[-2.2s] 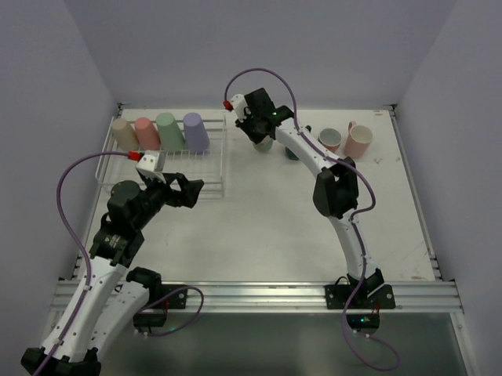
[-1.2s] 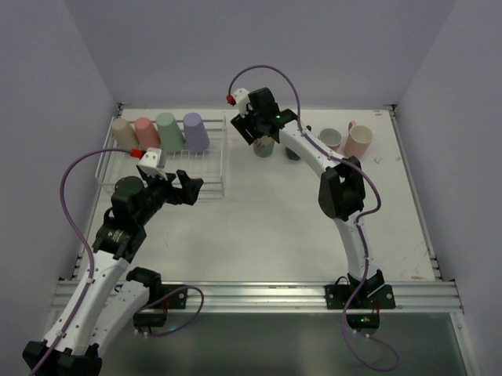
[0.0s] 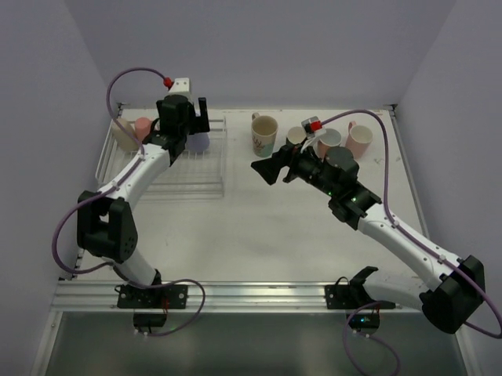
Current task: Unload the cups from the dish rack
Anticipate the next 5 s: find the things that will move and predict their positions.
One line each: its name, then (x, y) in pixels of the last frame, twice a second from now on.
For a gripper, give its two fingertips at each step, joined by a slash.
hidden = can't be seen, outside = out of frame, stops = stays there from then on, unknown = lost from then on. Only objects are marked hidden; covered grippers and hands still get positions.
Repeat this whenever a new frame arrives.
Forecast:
purple plastic cup: (195, 132) (195, 132) (197, 128) (201, 126) (224, 152) (234, 154) (264, 162) (329, 177) (342, 187) stops
robot's left gripper: (178, 120)/(204, 118) (183, 118)/(208, 117) (187, 118)/(205, 118) (174, 108)/(194, 105) (202, 143)/(213, 140) (211, 144)/(217, 143) (195, 150)/(214, 152) (185, 177)/(209, 183) (185, 178)/(209, 187) (184, 178)/(209, 186) (178, 177)/(204, 182)
robot's right gripper: (253, 162)/(272, 154) (254, 161)/(272, 153) (251, 162)/(270, 155) (242, 153)/(256, 151) (238, 155)/(247, 155) (243, 157)/(243, 157) (255, 155)/(255, 155) (320, 179)/(320, 179) (333, 183)/(333, 183) (327, 182)/(333, 181) (319, 170)/(345, 168)

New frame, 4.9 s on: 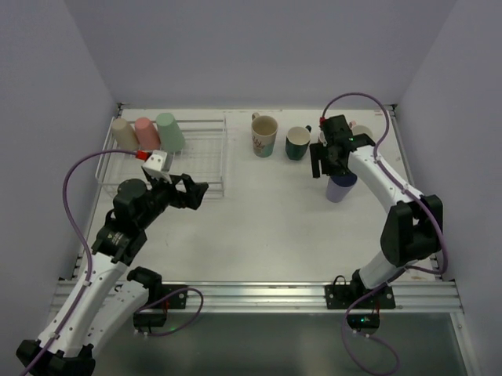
green plastic cup: (169, 132) (169, 132) (169, 132) (169, 132) (172, 132) (177, 129) (197, 143) (214, 157) (224, 159) (274, 141) (355, 159)
robot's left gripper: (182, 177)/(207, 184) (161, 162)/(190, 159) (146, 125)/(174, 117) (151, 121)/(178, 115) (160, 122)/(184, 118) (163, 127)/(181, 123) (173, 126)/(188, 125) (194, 146)/(200, 148) (204, 150)/(208, 152) (192, 161)/(209, 167) (200, 193)/(218, 206)
robot's right gripper: (319, 176)/(340, 174) (316, 151)/(344, 150) (284, 178)/(303, 171) (282, 177)/(300, 168) (281, 177)/(299, 169) (277, 178)/(293, 170) (253, 175)/(263, 173) (231, 170)/(238, 167) (231, 164)/(231, 164) (272, 147)/(273, 147) (337, 161)/(338, 161)

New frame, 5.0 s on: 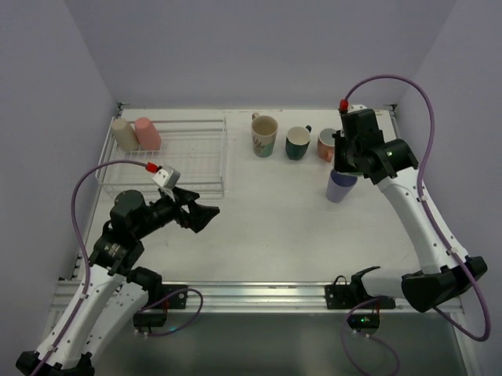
green plastic cup: (357, 159) (355, 167) (351, 167) (347, 169) (346, 171) hidden (344, 176) stops
robot's left gripper: (200, 195)/(219, 209) (199, 197)/(218, 214) (197, 196)/(217, 212) (196, 195)/(217, 211) (198, 196)/(218, 211) (189, 185)/(213, 193) (154, 140)/(184, 133) (130, 124)/(156, 114) (132, 125)/(157, 117) (136, 128)/(153, 122) (138, 127)/(154, 120)
robot's right gripper: (339, 163)/(340, 163) (343, 170)/(344, 170) (339, 169)/(340, 169) (334, 171)/(335, 171) (327, 173)/(340, 171) (315, 148)/(343, 147) (258, 182)/(279, 174) (242, 198)/(260, 186) stops

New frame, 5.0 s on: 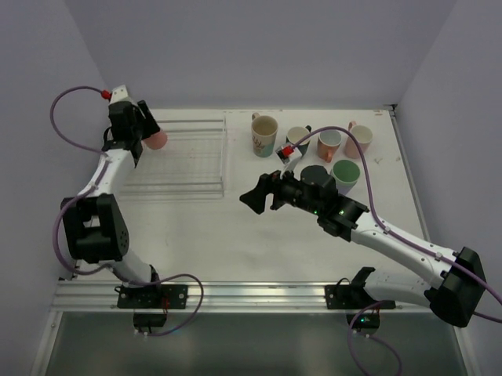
coral pink plastic cup: (151, 133) (183, 151) (211, 175) (218, 173) (249, 166) (288, 171) (297, 187) stops
robot's left gripper: (138, 128)/(154, 121) (166, 148)/(176, 144) (197, 168)/(199, 168) (201, 170)/(201, 170) (193, 160)/(206, 162) (182, 168)/(203, 173) (176, 171)/(200, 176) (164, 157)/(190, 156) (127, 129)/(154, 116) (110, 137)/(133, 122) (115, 130)/(133, 119)
robot's right gripper: (241, 197)/(258, 187) (234, 181)/(247, 175) (219, 185)/(228, 180) (217, 178)/(217, 178) (238, 167)/(239, 166) (279, 178)/(280, 178) (289, 191)/(289, 190) (279, 193)/(297, 184) (274, 185)/(298, 173) (263, 203)/(282, 191) (257, 205)/(275, 193)

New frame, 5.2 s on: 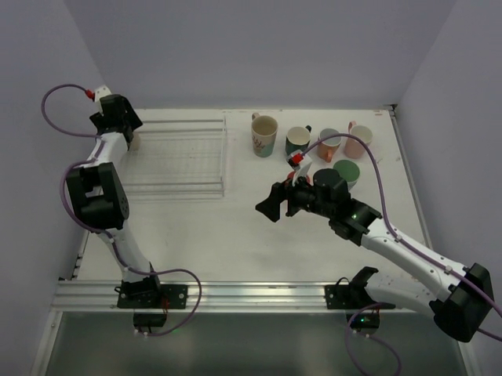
beige plastic cup: (125, 135) (127, 135) (143, 136) (191, 137) (214, 151) (243, 151) (280, 154) (310, 167) (304, 171) (300, 175) (299, 179)
robot's left gripper: (113, 132)/(132, 121) (116, 132)/(131, 123) (125, 135)/(139, 125) (176, 136)/(182, 132) (198, 151)/(199, 149) (212, 159)/(213, 156) (192, 160)/(210, 168) (189, 183)/(210, 193) stops
robot's right gripper: (256, 206)/(274, 194) (256, 205)/(275, 194) (249, 193)/(266, 186) (236, 175)/(248, 172) (223, 164)/(231, 160) (224, 159)/(224, 159) (281, 157)/(283, 156) (298, 179)/(300, 178) (293, 180)/(294, 179) (289, 182)/(292, 181) (282, 181)/(300, 172)

